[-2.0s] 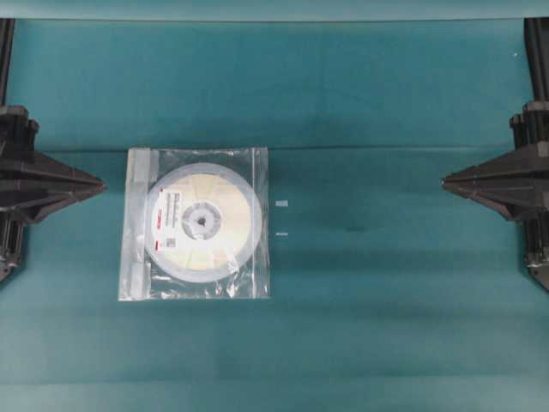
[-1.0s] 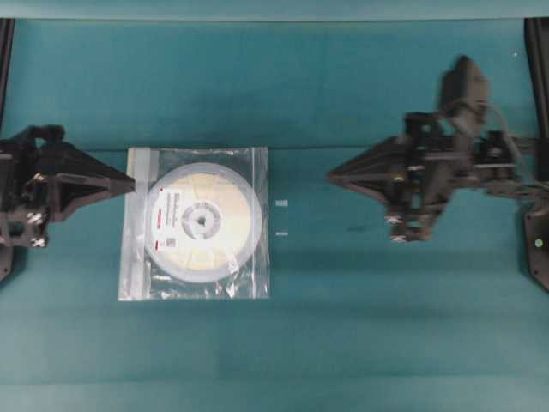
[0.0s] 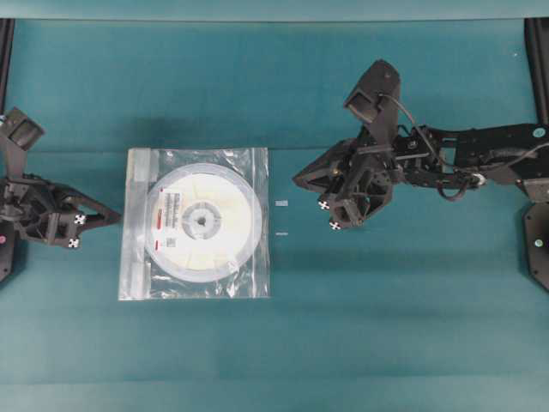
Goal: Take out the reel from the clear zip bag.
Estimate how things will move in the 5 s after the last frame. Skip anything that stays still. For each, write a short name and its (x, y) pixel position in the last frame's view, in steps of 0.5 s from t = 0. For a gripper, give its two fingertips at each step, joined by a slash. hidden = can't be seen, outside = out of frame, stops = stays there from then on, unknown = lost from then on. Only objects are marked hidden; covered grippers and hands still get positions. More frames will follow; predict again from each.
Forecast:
robot's left gripper: (141, 222)/(141, 222) (141, 215)/(141, 215) (148, 212)/(161, 223) (145, 212)/(160, 224) (148, 213)/(164, 223) (159, 211)/(175, 222) (165, 216)/(168, 218) stops
robot's right gripper: (300, 174)/(301, 171) (304, 175)/(306, 173) (305, 176)/(306, 173) (307, 177)/(309, 175) (307, 178)/(308, 175) (307, 178)/(308, 175) (316, 192)/(317, 190) (292, 231)/(316, 204) (260, 221)/(283, 197) (247, 215)/(272, 194) (240, 211)/(269, 191)

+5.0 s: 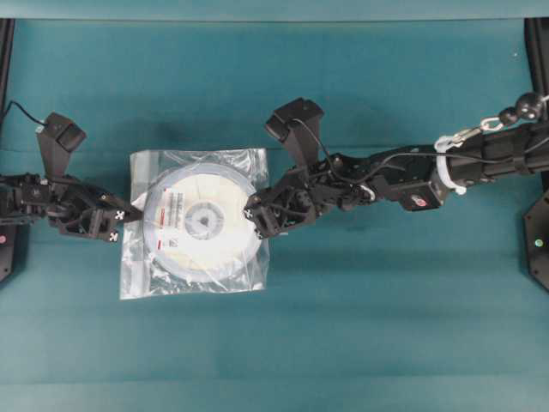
white component reel: (202, 222) (202, 222) (201, 224) (199, 228) (198, 231) (200, 232) (204, 232) (223, 232) (242, 231) (262, 231) (289, 234)
robot's right gripper: (240, 211)/(269, 191) (241, 217)/(270, 198) (232, 211)/(262, 194) (231, 210)/(260, 195) (243, 209)/(255, 203) (247, 209)/(256, 205) (256, 213)/(263, 209) (268, 213)/(275, 210) (295, 214)/(301, 210) (315, 216)/(322, 213) (343, 216)/(350, 212)

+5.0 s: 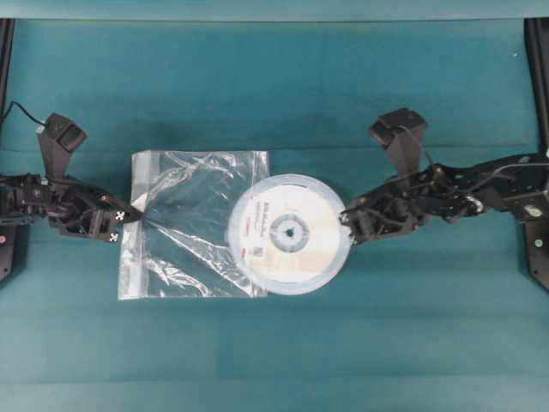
white component reel: (290, 234) (311, 228) (325, 229) (335, 230) stops
robot's left gripper: (166, 219)/(167, 219) (166, 219)/(167, 219) (166, 219)/(167, 219) (166, 219)/(167, 219) (167, 219)/(167, 219) (168, 218)/(168, 219) (168, 218)/(168, 218) (167, 217)/(171, 220) (158, 214)/(181, 231) (147, 210)/(168, 227) (128, 186)/(139, 221)
robot's right gripper: (344, 215)/(351, 212) (366, 208)/(372, 205) (380, 211)/(386, 208) (392, 212)/(399, 210) (394, 212)/(400, 209) (394, 212)/(400, 209) (379, 212)/(413, 201) (377, 208)/(409, 196) (377, 207)/(407, 192) (377, 206)/(404, 186) (376, 201)/(398, 173)

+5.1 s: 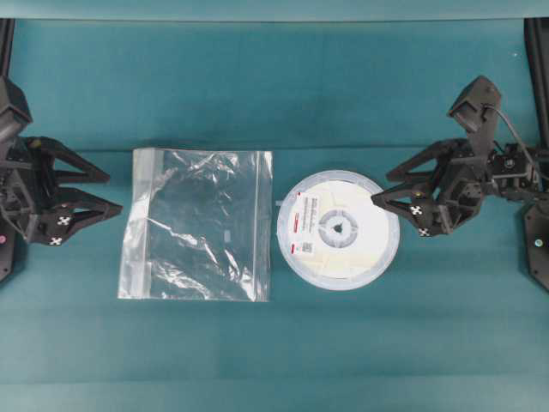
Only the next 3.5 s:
robot's left gripper: (125, 183)/(135, 219) (125, 183)/(132, 226) (128, 177)/(130, 228) (129, 176)/(128, 229) (127, 182)/(123, 236) stops
robot's right gripper: (376, 202)/(397, 170) (382, 204)/(393, 155) (397, 212)/(403, 153) (396, 199)/(404, 134) stops

